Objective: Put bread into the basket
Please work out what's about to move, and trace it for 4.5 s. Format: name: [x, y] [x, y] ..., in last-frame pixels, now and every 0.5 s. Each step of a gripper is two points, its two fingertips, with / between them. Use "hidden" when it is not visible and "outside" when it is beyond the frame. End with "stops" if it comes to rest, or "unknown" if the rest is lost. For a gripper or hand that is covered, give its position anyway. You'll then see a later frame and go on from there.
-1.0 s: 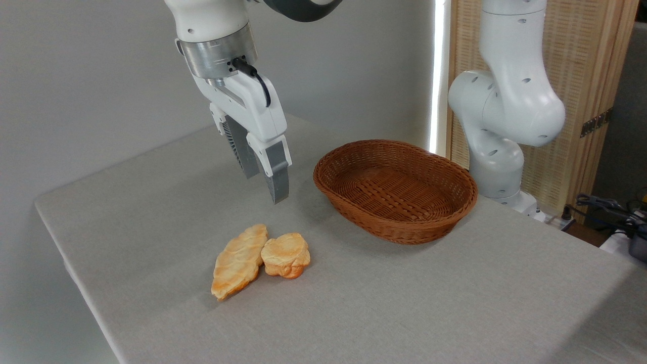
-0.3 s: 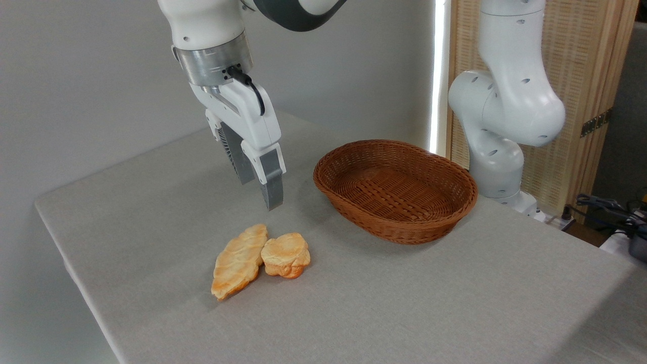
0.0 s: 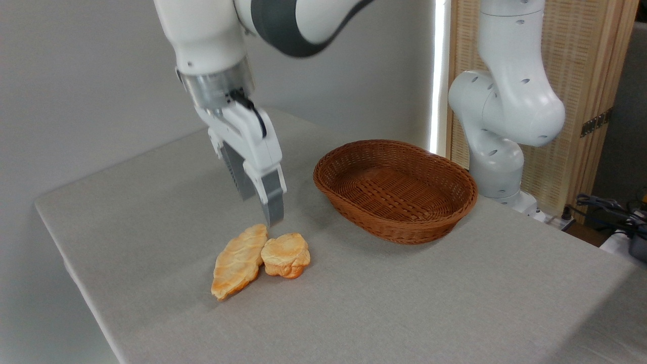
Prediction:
round bread roll: [286, 255] [286, 255] [286, 255] [288, 258] [287, 258] [271, 201] [307, 187] [344, 172] [374, 176] [376, 180]
robot gripper: [275, 223]/[248, 198] [289, 260]/[263, 233] [295, 265]/[270, 239] [297, 276]/[272, 249] [291, 269]/[274, 250] [277, 209]/[258, 189] [311, 188]/[292, 169] [345, 166]/[326, 150] [345, 166]/[325, 149] [321, 171]/[297, 152]

